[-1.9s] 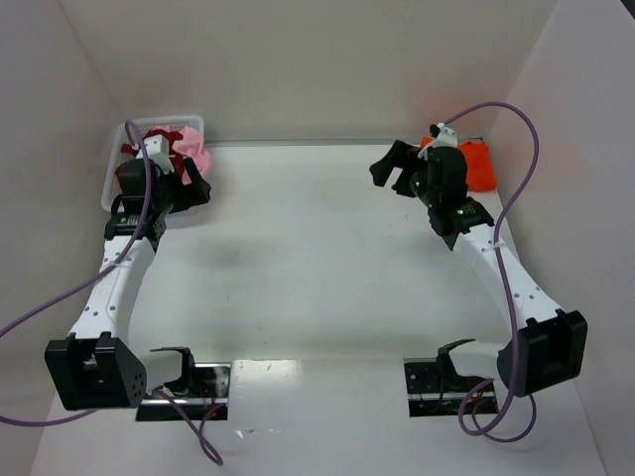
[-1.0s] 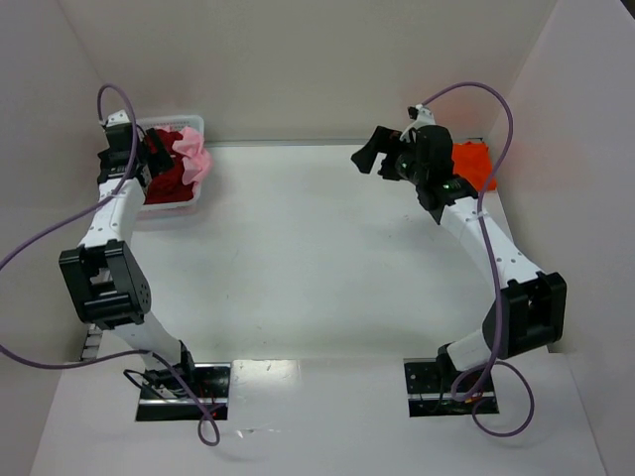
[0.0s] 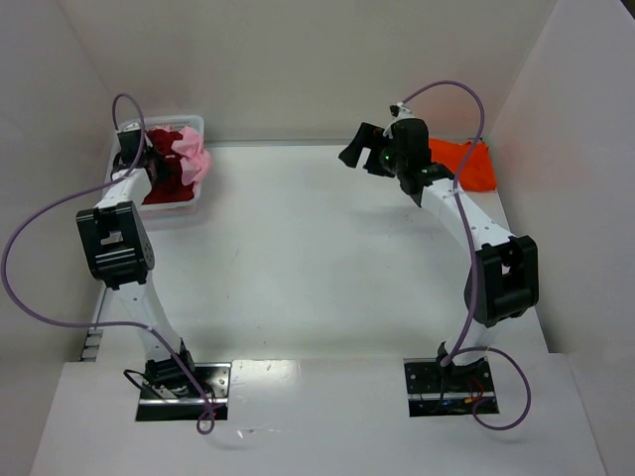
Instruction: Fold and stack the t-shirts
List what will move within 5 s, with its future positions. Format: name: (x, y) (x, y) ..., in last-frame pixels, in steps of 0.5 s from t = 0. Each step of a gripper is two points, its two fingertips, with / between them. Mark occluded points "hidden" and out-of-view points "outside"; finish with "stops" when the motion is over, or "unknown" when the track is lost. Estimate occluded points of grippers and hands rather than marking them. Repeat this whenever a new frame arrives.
dark red t-shirt: (159, 167) (147, 134) (191, 187) (223, 229) (244, 256) (258, 256) (271, 257) stops
pink t-shirt: (181, 159) (187, 165) hidden hidden (183, 164) (183, 164) (183, 164) (183, 165) (181, 165) (181, 165) (167, 169)
left gripper: (155, 151)/(151, 154) (125, 82)/(121, 86) (150, 94)/(147, 99) (197, 148)/(194, 153) (241, 198)/(237, 202) (243, 165)/(232, 168) (244, 133)/(227, 135) (226, 143)/(210, 145) (213, 150)/(204, 151) (201, 145)/(196, 147) (161, 127)/(151, 133)
right gripper: (345, 164)/(367, 170) (353, 163)/(376, 169) (360, 175)/(382, 182) (351, 181)/(375, 187) (335, 187)/(359, 191) (319, 205)/(341, 207) (303, 223)/(323, 223) (310, 229)/(321, 230) (317, 232)/(321, 233) (323, 231)/(327, 232) (333, 230)/(340, 231)

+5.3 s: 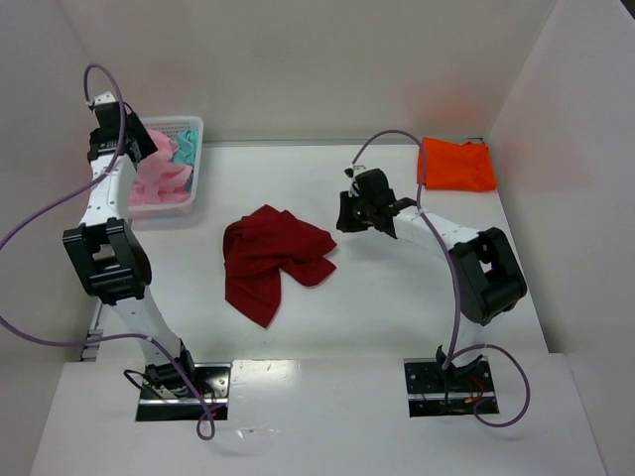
dark red t-shirt: (272, 257) (272, 256) (280, 250) (322, 224) (332, 219) (340, 217) (369, 211) (371, 215) (371, 213) (367, 197) (349, 147)
left gripper: (138, 117)/(126, 125) (163, 124)/(146, 133) (220, 160)/(202, 168) (287, 199)/(269, 200) (313, 224)/(300, 221) (306, 215)/(298, 213) (314, 183)/(297, 182) (341, 231)/(325, 227) (323, 235)/(316, 234) (288, 210)/(284, 210) (215, 100)/(211, 102)
right gripper: (339, 229)/(348, 230) (315, 230)/(335, 229) (313, 222)/(319, 222) (348, 193)/(353, 194) (357, 195)/(362, 196) (371, 194)/(376, 195) (390, 184)/(394, 187) (389, 195)/(393, 197) (393, 193)/(397, 196) (406, 174)/(409, 177) (438, 108)/(440, 113)

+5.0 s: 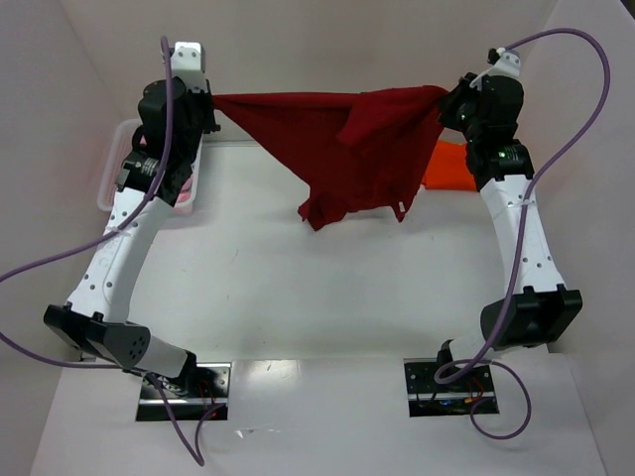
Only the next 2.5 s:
dark red t-shirt: (349, 146) (339, 145) (335, 151) (345, 147) (372, 150) (371, 179)
left gripper: (214, 98)/(210, 100) (199, 74)/(195, 76) (193, 76)/(189, 78) (191, 103)/(187, 106) (196, 156)/(193, 160) (221, 190)/(218, 194)
right gripper: (439, 107)/(440, 112) (439, 106)/(441, 111) (432, 110)/(435, 115) (439, 98)/(442, 103) (455, 68)/(458, 74) (437, 86)/(440, 91)

